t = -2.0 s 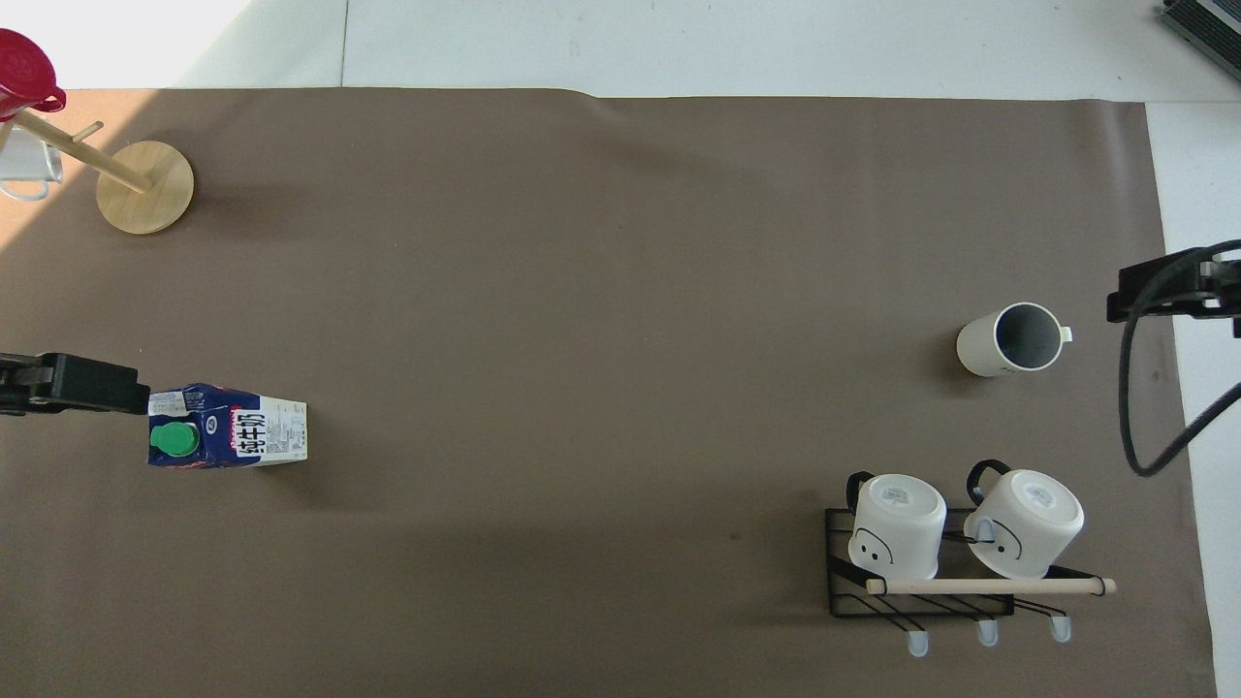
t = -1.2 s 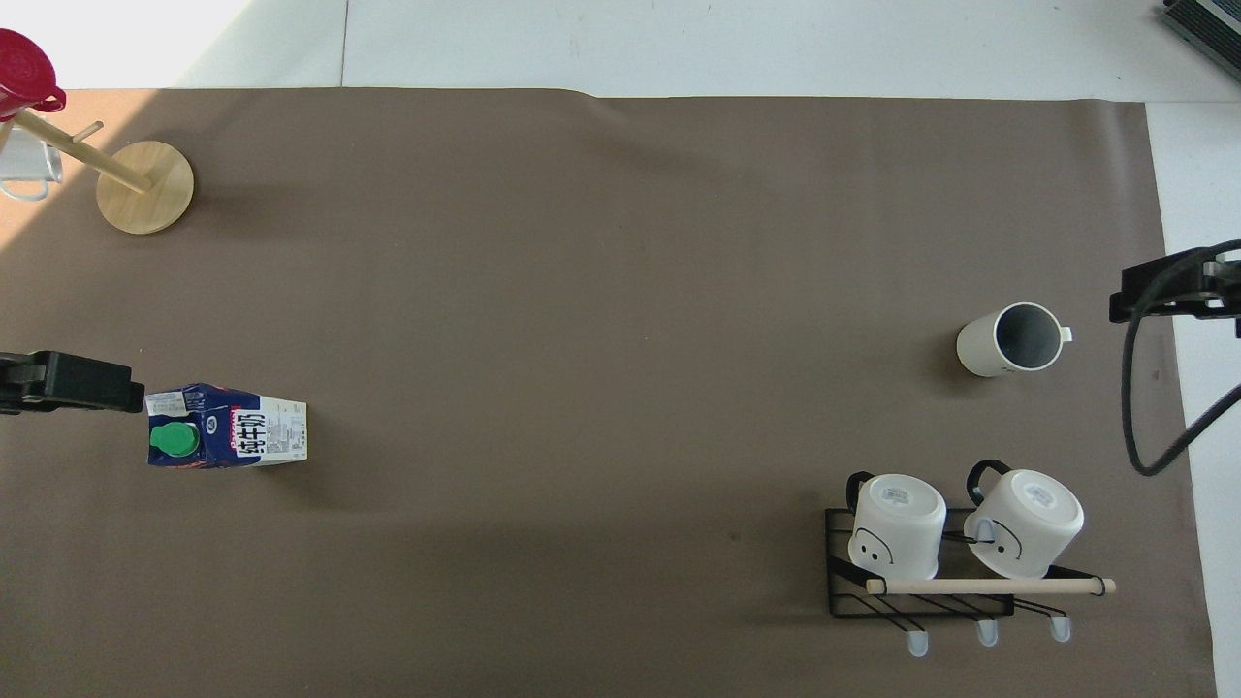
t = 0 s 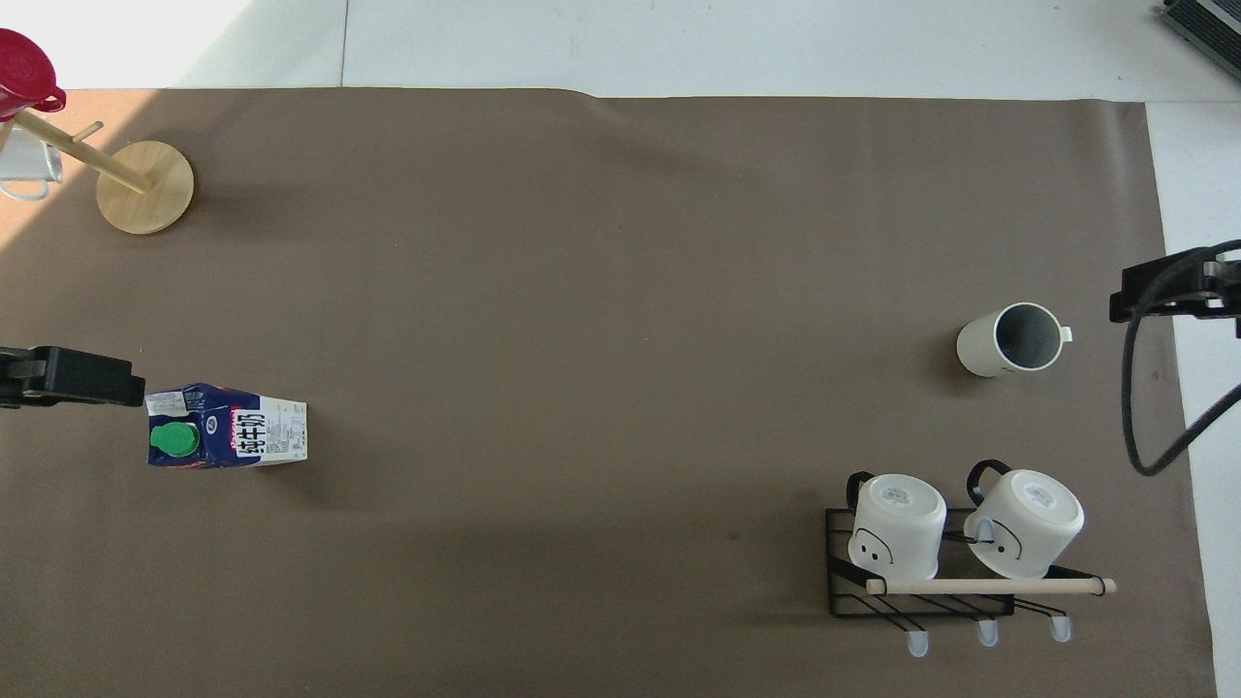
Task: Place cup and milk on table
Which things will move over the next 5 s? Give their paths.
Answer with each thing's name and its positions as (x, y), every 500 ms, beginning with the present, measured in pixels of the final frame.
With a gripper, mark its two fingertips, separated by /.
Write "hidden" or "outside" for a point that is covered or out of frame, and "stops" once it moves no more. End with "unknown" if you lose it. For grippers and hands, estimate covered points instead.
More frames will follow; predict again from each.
robot's left gripper: (133, 387)/(17, 389) (136, 382)/(20, 383) (136, 382)/(20, 383) (135, 382)/(20, 383) (136, 382)/(21, 383) (130, 381)/(14, 383) (131, 379)/(16, 381) (137, 367)/(21, 367) (136, 366)/(20, 367) (139, 371)/(25, 373) (140, 404)/(33, 409)
robot's right gripper: outside/(1121, 308) outside/(1121, 308) outside/(1121, 308) outside/(1121, 308) (1239, 312)/(1118, 299) (1165, 294)/(1060, 283) (1110, 317)/(1022, 309) (1087, 330)/(1008, 324) (1056, 330)/(981, 325) (1036, 334)/(968, 331) (1014, 340)/(977, 338)

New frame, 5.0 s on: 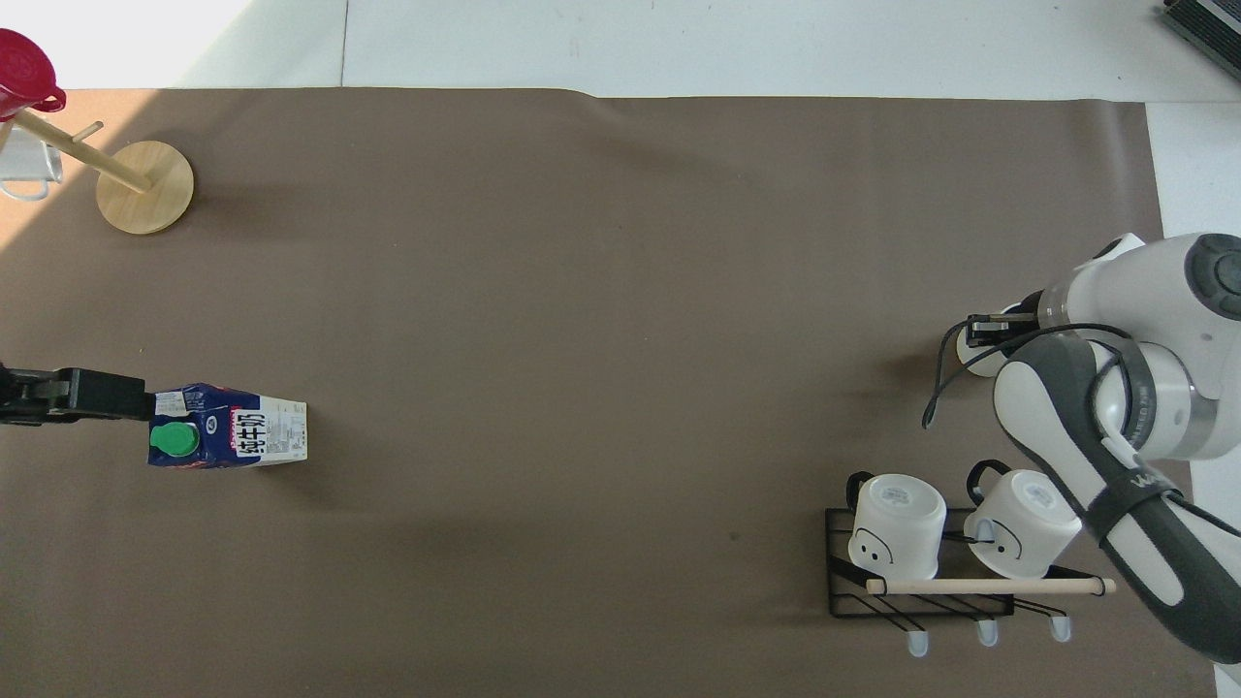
white mug with grey interior: (1012, 339) (998, 331) (974, 317) (936, 314) (882, 316) hidden hidden hidden hidden (644, 423) (644, 423)
robot's left gripper: (141, 405)/(34, 411) (169, 403)/(69, 409) (187, 402)/(92, 404) (191, 407)/(100, 402) (195, 413)/(108, 403) (207, 414)/(121, 403) (218, 421)/(134, 410) (226, 419)/(143, 408) (232, 425)/(150, 409) (227, 426)/(159, 414) (221, 426)/(170, 420)
robot's right gripper: (1011, 340)/(978, 339) (996, 340)/(993, 340) (955, 314)/(952, 314) (839, 314)/(836, 314) (713, 335)/(710, 335) (603, 374)/(600, 374) (600, 393)/(597, 392) (622, 416)/(613, 415) (657, 400)/(591, 387) (790, 317)/(709, 283) (1002, 281)/(907, 252)

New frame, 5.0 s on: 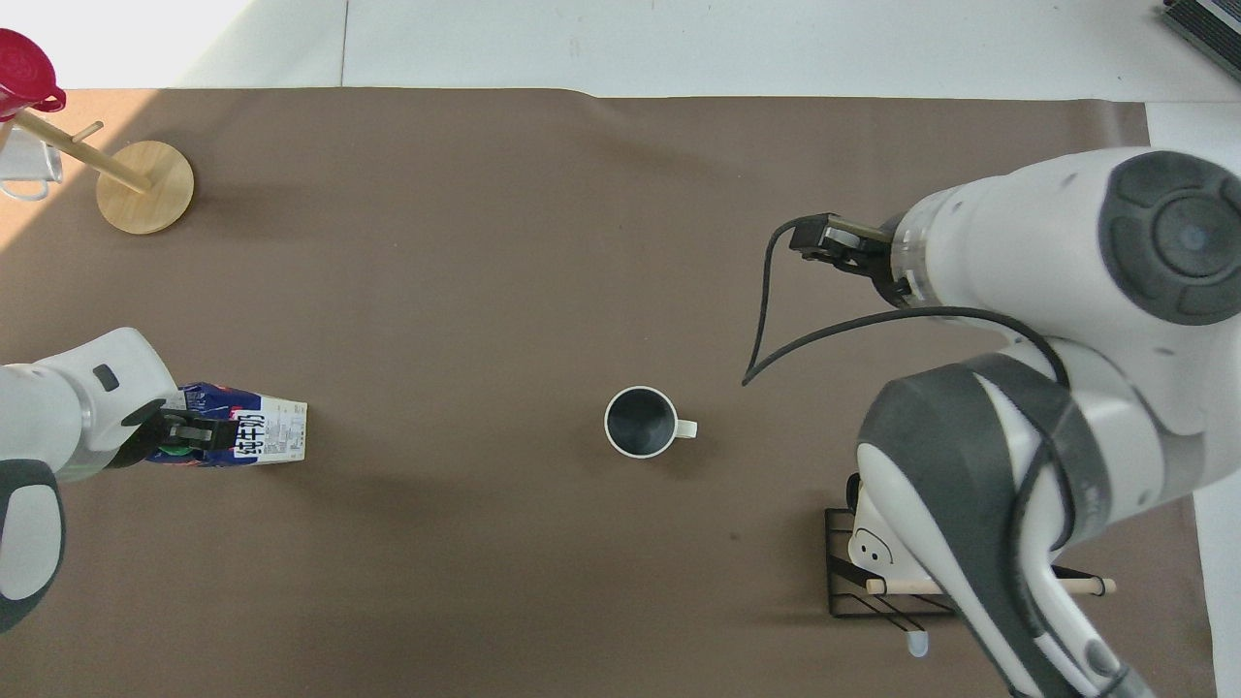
blue milk carton with green cap: (227, 427) (223, 426) (310, 421) (381, 432) (445, 441) (508, 432) stops
robot's left gripper: (221, 426)/(170, 420) (207, 417)/(170, 415) (318, 418)/(280, 420) (445, 442)/(408, 448) (494, 432)/(459, 438) (510, 427)/(471, 434) (520, 419)/(467, 426) (521, 417)/(465, 422) (533, 417)/(452, 425) (501, 403)/(412, 418) (357, 379)/(257, 383)
robot's right gripper: (1012, 282)/(916, 253) (1121, 305)/(1012, 286) (1159, 318)/(1048, 298) (1171, 324)/(1060, 304) stops

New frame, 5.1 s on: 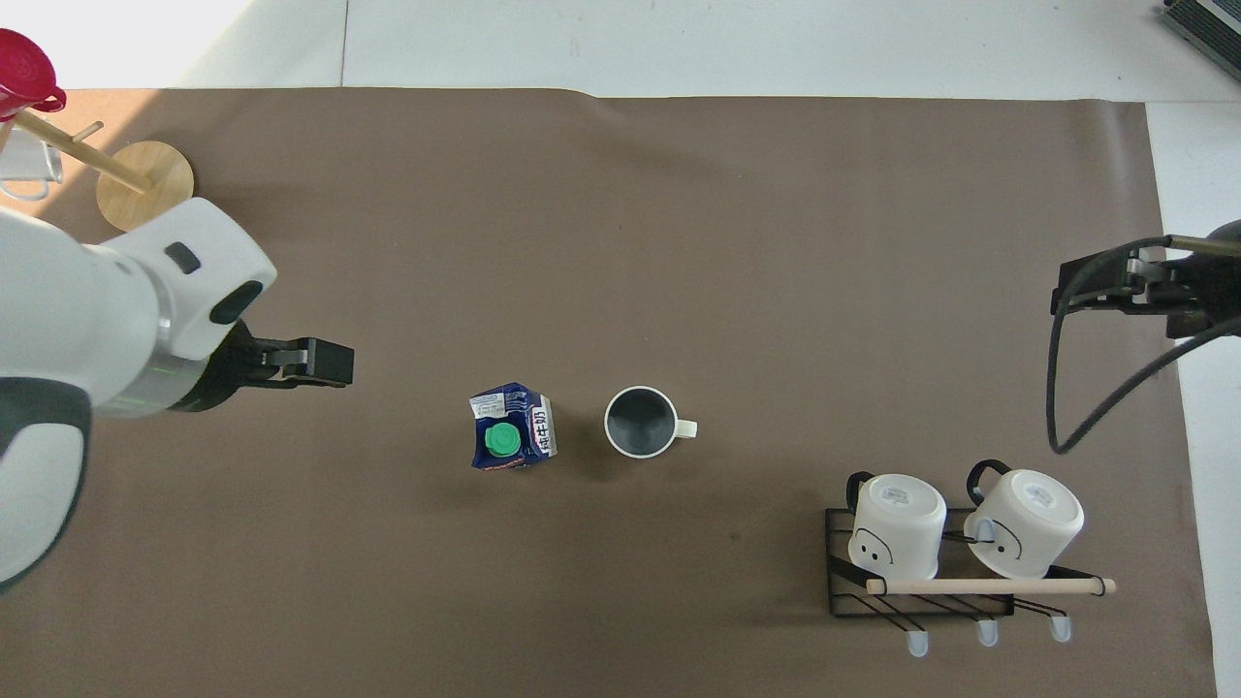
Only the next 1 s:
robot's left gripper: (315, 371)/(213, 372) (167, 363)/(54, 358) (107, 368)/outside

